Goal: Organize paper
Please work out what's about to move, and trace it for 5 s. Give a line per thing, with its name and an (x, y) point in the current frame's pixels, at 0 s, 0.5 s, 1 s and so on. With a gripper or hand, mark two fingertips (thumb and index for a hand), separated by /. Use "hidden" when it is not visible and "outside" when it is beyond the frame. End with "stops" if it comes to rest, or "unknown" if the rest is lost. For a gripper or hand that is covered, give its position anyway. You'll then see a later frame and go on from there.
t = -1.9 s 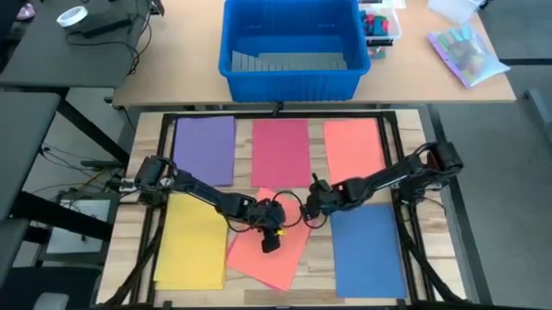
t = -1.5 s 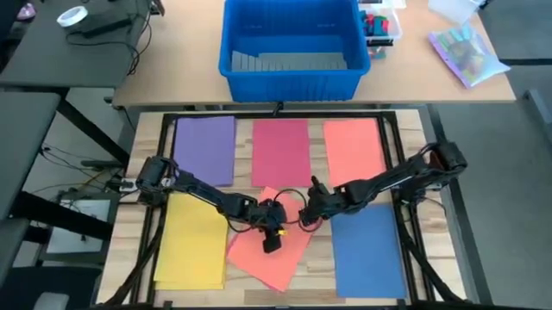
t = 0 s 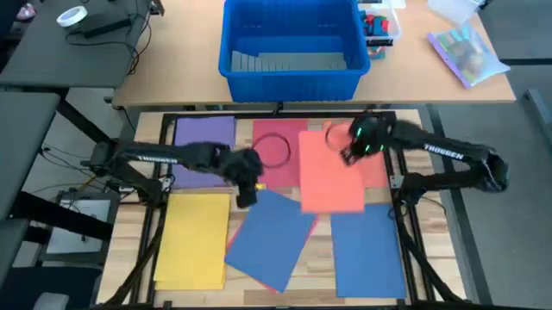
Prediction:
orange paper sheet: (331, 171) (350, 154) (349, 156) (349, 158) stops
left gripper: (261, 187)/(260, 181) (246, 156)/(244, 149) (239, 146)/(237, 140) (236, 143)/(235, 137) stops
right gripper: (352, 156)/(350, 152) (363, 138)/(361, 135) (360, 140)/(358, 137) (360, 138)/(357, 133) (352, 130)/(347, 122) (328, 131)/(325, 125) (315, 141)/(314, 137) (317, 139)/(315, 135) (318, 135)/(317, 130) (304, 149)/(303, 145) (306, 160)/(304, 156)

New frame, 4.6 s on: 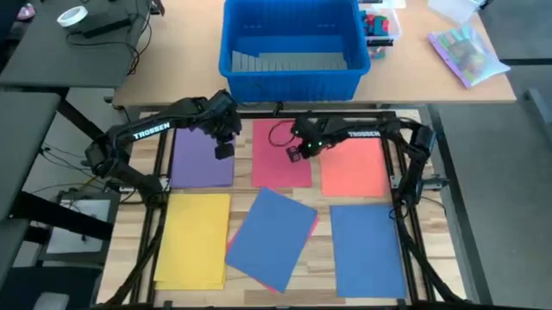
left gripper: (235, 142)/(234, 136) (235, 142)/(234, 136) (235, 142)/(234, 136) (235, 142)/(234, 136) (236, 142)/(234, 136) (237, 141)/(235, 135) (237, 141)/(235, 135) (237, 141)/(235, 135) (242, 148)/(240, 142) (250, 177)/(248, 171) (258, 212)/(256, 206)
right gripper: (301, 153)/(299, 149) (307, 162)/(305, 158) (313, 171)/(311, 166) (320, 175)/(318, 170) (320, 170)/(319, 166) (326, 148)/(324, 144) (325, 145)/(324, 141) (324, 143)/(323, 138) (329, 154)/(327, 148) (324, 185)/(321, 177) (316, 220)/(313, 211)

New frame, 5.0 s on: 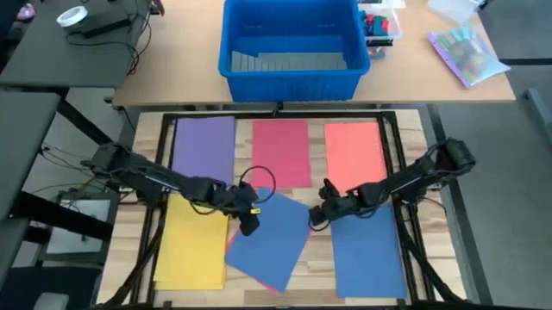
blue paper sheet: (272, 239) (272, 240) (272, 245) (314, 247) (347, 249) (367, 251) stops
plastic bag of colorful items: (467, 55) (467, 55) (467, 55) (467, 55) (467, 56) (492, 40) (537, 9) (545, 5) hidden hidden hidden
left gripper: (258, 212)/(256, 206) (267, 220)/(265, 214) (272, 221)/(269, 215) (260, 211)/(257, 205) (256, 208)/(253, 202) (254, 206)/(251, 200) stops
right gripper: (316, 220)/(313, 211) (310, 226)/(307, 218) (307, 226)/(305, 223) (344, 223)/(342, 220) (362, 222)/(360, 219) (371, 223)/(367, 219) (367, 222)/(362, 215) (365, 214)/(359, 205) (354, 222)/(349, 214) (341, 234)/(337, 228) (328, 242)/(325, 237)
human hand: outside outside outside (511, 3)/(505, 15) (506, 38)/(506, 46) (526, 25)/(531, 30) outside outside outside outside outside

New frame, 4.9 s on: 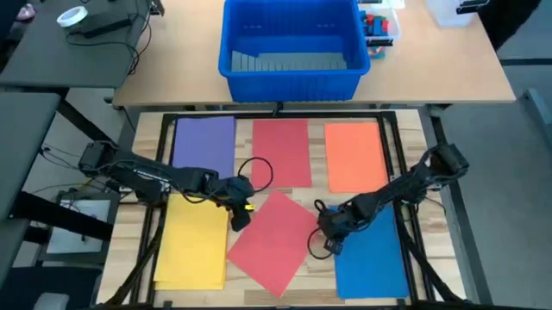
left gripper: (251, 208)/(249, 201) (252, 208)/(250, 202) (257, 214)/(254, 208) (267, 224)/(264, 218) (269, 224)/(266, 218) (272, 225)/(269, 219) (275, 228)/(272, 221) (278, 230)/(275, 223) (279, 228)/(277, 222) stops
right gripper: (330, 244)/(327, 239) (321, 237)/(318, 231) (313, 230)/(310, 223) (310, 228)/(307, 220) (312, 230)/(309, 223) stops

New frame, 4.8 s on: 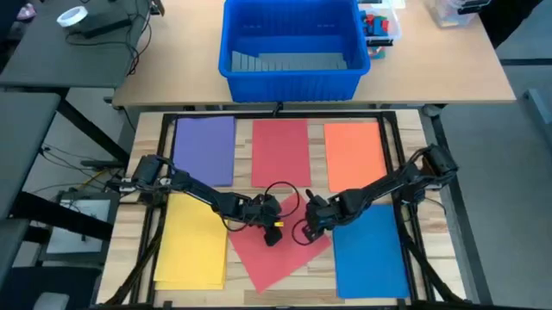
left gripper: (281, 225)/(279, 219) (281, 223)/(279, 217) (283, 227)/(281, 221) (285, 231)/(283, 225) (285, 231)/(283, 225) (283, 231)/(281, 225) (280, 235)/(277, 229) stops

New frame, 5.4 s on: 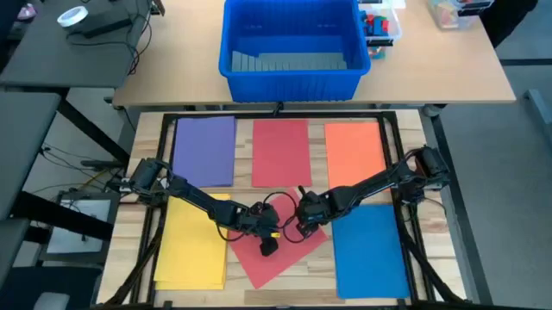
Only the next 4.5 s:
plastic bag of colorful items: hidden hidden hidden hidden hidden hidden hidden (511, 17) (511, 9) (509, 3)
right gripper: (304, 231)/(300, 223) (298, 236)/(295, 229) (289, 242)/(286, 236) (286, 241)/(284, 236) (287, 244)/(285, 239) (288, 246)/(286, 240) (288, 246)/(286, 240) (287, 246)/(286, 240) (286, 249)/(285, 243) (289, 245)/(287, 238)

